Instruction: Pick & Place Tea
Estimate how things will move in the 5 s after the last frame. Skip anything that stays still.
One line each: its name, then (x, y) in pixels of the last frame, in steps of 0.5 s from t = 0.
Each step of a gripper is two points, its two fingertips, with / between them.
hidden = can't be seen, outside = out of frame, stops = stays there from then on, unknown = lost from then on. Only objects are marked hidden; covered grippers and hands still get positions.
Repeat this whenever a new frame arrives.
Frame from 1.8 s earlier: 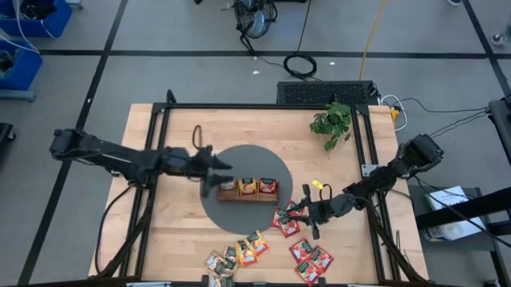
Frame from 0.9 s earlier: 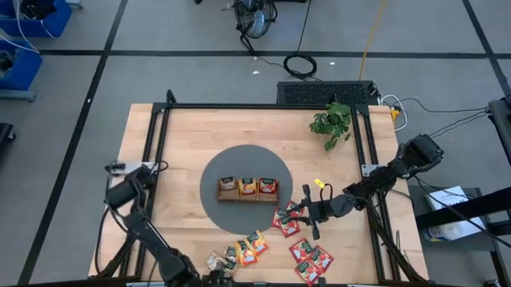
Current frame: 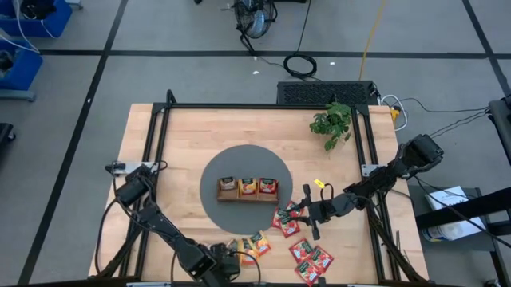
red tea packet: (301, 250) (301, 250) (301, 250) (301, 250) (301, 250) (301, 250) (302, 250) (303, 250) (305, 247) (306, 244) (307, 240)
robot's left gripper: (227, 274)/(227, 274) (225, 264)/(225, 265) (240, 254)/(240, 255) (271, 253)/(270, 254) (295, 259)/(295, 260) (292, 264)/(292, 264) (295, 262)/(295, 262) (297, 259)/(297, 259) (301, 251)/(300, 251) (301, 249)/(301, 250) (287, 257)/(287, 258)
robot's right gripper: (286, 217)/(285, 212) (287, 219)/(286, 214) (290, 223)/(289, 218) (314, 227)/(312, 222) (321, 236)/(320, 231) (312, 243)/(312, 239) (308, 243)/(308, 237) (309, 245)/(309, 238) (311, 247)/(310, 240) (311, 240)/(311, 240) (310, 236)/(310, 236)

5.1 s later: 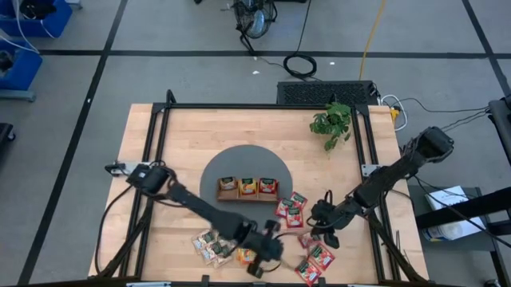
red tea packet: (308, 239) (295, 205) (284, 191) (282, 189) stops
wooden tea box: (248, 191) (248, 191) (250, 190) (255, 190) (259, 190) stops
robot's left gripper: (278, 256)/(278, 257) (250, 244)/(250, 244) (237, 233)/(237, 233) (232, 241)/(232, 241) (232, 241)/(232, 241) (230, 242)/(230, 244) (230, 244)/(229, 246) (232, 240)/(232, 242) stops
robot's right gripper: (311, 234)/(311, 234) (300, 206)/(300, 206) (280, 184)/(280, 184) (272, 180)/(272, 180) (268, 181)/(268, 181) (267, 180)/(267, 180) (269, 182)/(269, 182) (272, 184)/(272, 184) (270, 181)/(270, 181) (272, 183)/(272, 183) (270, 187)/(271, 183)

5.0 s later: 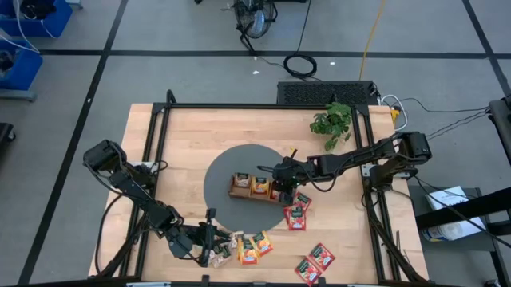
yellow tea packet: (248, 252) (248, 252) (248, 252) (248, 252) (248, 252) (248, 252) (248, 252) (250, 251) (252, 247) (254, 243) (255, 240)
robot's left gripper: (232, 240)/(232, 242) (232, 240)/(232, 241) (234, 238)/(233, 240) (235, 234)/(235, 236) (235, 234)/(235, 236) (249, 263)/(249, 264) (243, 270)/(243, 272) (246, 266)/(246, 268) (252, 251)/(252, 253) (251, 259)/(251, 261) (255, 247)/(255, 249)
robot's right gripper: (270, 187)/(271, 183) (270, 194)/(270, 187) (275, 216)/(275, 216) (276, 202)/(276, 202) (273, 206)/(273, 206) (277, 235)/(275, 230) (275, 240)/(273, 234) (274, 238)/(272, 233) (274, 238)/(272, 233) (266, 235)/(265, 230) (264, 231)/(263, 225)

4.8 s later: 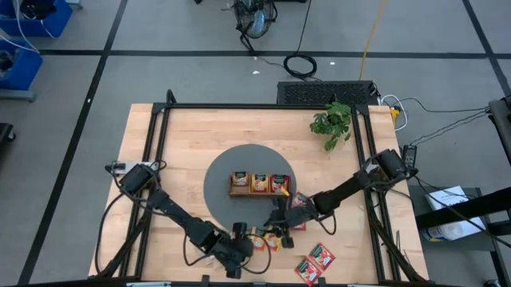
yellow tea packet: (270, 241) (269, 240) (268, 240) (268, 241) (271, 246) (275, 252) stops
robot's left gripper: (254, 252)/(254, 254) (256, 242)/(256, 244) (258, 241)/(258, 243) (258, 241)/(258, 243) (257, 248)/(257, 250) (258, 231)/(260, 243) (262, 228)/(264, 239) (262, 233)/(262, 234) (258, 236)/(258, 236) (260, 231)/(260, 231) (260, 230)/(260, 231)
robot's right gripper: (263, 232)/(262, 226) (267, 232)/(266, 226) (263, 231)/(263, 225) (262, 231)/(262, 231) (262, 234)/(262, 233) (266, 236)/(266, 236) (265, 236)/(265, 236) (266, 236)/(265, 234) (270, 237)/(267, 224) (269, 237)/(267, 227) (266, 229)/(266, 229)

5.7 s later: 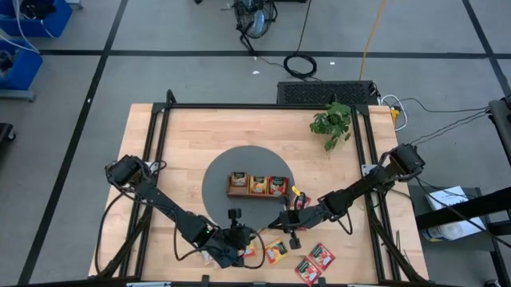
yellow tea packet: (260, 232) (259, 216) (257, 200) (255, 186) (255, 185) (254, 186) (253, 185) (253, 184) (254, 185) (254, 185) hidden
robot's left gripper: (256, 234)/(256, 238) (238, 251)/(237, 257) (232, 255)/(232, 261) (232, 254)/(232, 260) (233, 252)/(233, 257) stops
robot's right gripper: (267, 227)/(267, 227) (262, 209)/(262, 209) (259, 175)/(259, 175) (260, 180)/(260, 180) (263, 177)/(263, 177) (260, 182)/(260, 182) (265, 177)/(265, 177) (260, 179)/(260, 179) (266, 176)/(266, 176) (259, 183)/(258, 179) (256, 186)/(255, 180)

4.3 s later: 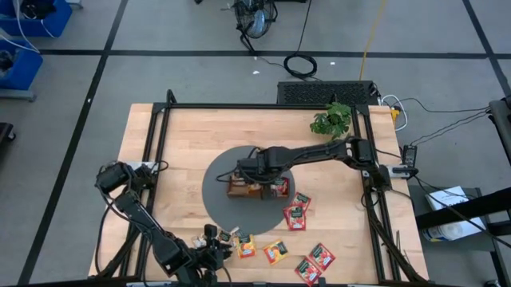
robot's left gripper: (233, 247)/(233, 253) (233, 248)/(233, 253) (232, 248)/(232, 254) (232, 249)/(232, 254) (232, 249)/(232, 254) (232, 248)/(232, 254) (241, 228)/(243, 233) (250, 227)/(252, 243) (253, 219)/(256, 236) (254, 225)/(255, 226) (252, 224)/(252, 226)
robot's right gripper: (263, 179)/(263, 179) (253, 185)/(252, 178) (257, 186)/(257, 181) (265, 185)/(265, 180) (269, 181)/(269, 180) (267, 180)/(267, 180) (264, 201)/(264, 201) (266, 214)/(266, 214) (260, 220)/(260, 220) (261, 219)/(261, 219) (262, 229)/(259, 222)

